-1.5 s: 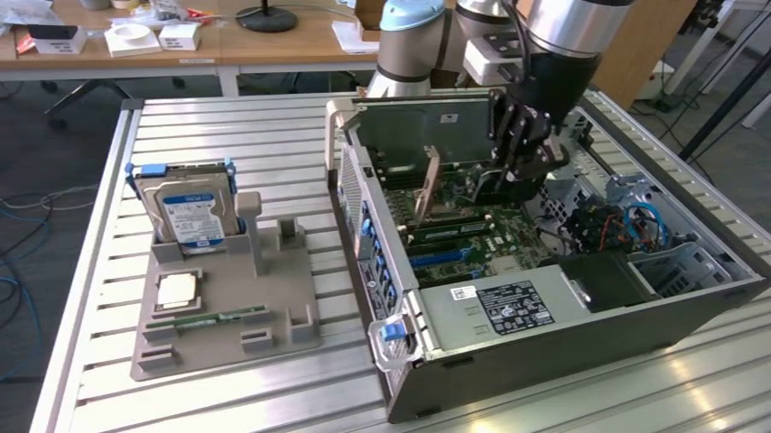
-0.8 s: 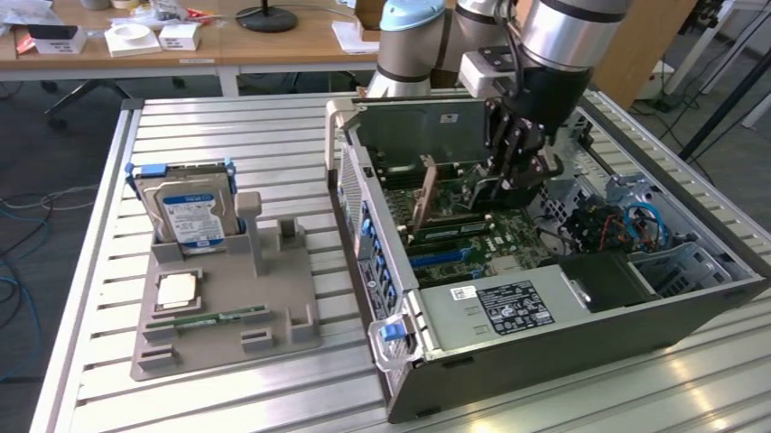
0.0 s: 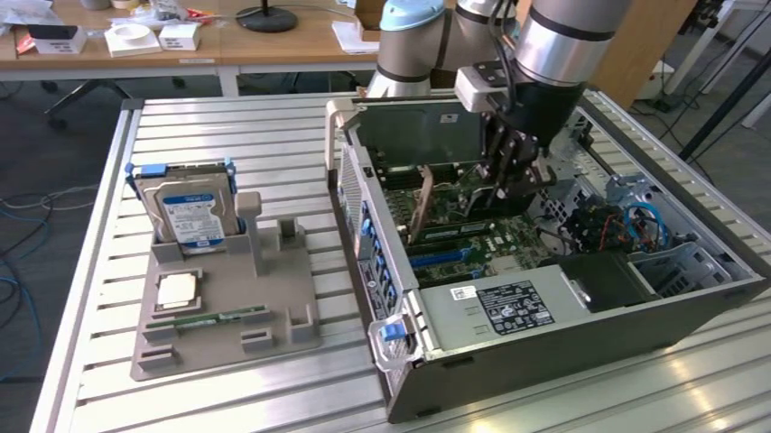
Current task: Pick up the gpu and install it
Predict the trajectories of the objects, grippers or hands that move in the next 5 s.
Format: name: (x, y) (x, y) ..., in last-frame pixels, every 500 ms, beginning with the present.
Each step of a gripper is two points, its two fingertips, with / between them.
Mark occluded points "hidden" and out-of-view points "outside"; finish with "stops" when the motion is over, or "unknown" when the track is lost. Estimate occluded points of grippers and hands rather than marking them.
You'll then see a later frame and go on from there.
graphics card with metal bracket: (471, 200) (470, 201) (470, 203) (468, 207) (467, 210) (465, 212) (464, 213) (462, 213) (461, 215) stops
gripper: (486, 195)/(492, 204) (486, 196)/(491, 206) (485, 197)/(491, 207) (483, 202)/(489, 212) (481, 207)/(487, 216) (481, 209)/(486, 218) (479, 209)/(484, 218) (476, 209)/(482, 218) (475, 212)/(480, 221) stops

